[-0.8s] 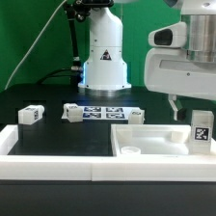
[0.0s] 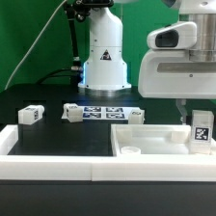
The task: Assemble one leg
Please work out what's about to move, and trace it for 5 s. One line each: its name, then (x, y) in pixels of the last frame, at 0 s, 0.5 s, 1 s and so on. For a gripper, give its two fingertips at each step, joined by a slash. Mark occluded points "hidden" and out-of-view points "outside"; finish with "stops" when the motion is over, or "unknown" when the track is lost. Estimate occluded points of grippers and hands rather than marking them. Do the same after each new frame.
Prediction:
gripper: (191, 124)/(214, 125) (193, 124)/(212, 125) (194, 124)/(210, 128) (198, 123)/(205, 128) (203, 122)/(203, 128) (204, 122)/(202, 129) (194, 120)/(204, 132) (188, 121)/outside (182, 124)/outside (187, 126)/(212, 128) (189, 126)/(208, 128)

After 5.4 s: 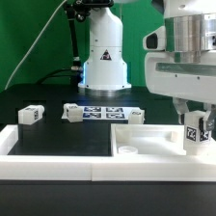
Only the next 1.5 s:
gripper: (189, 125)/(204, 129) (197, 124)/(203, 130) (199, 123)/(197, 129) (198, 122)/(196, 131)

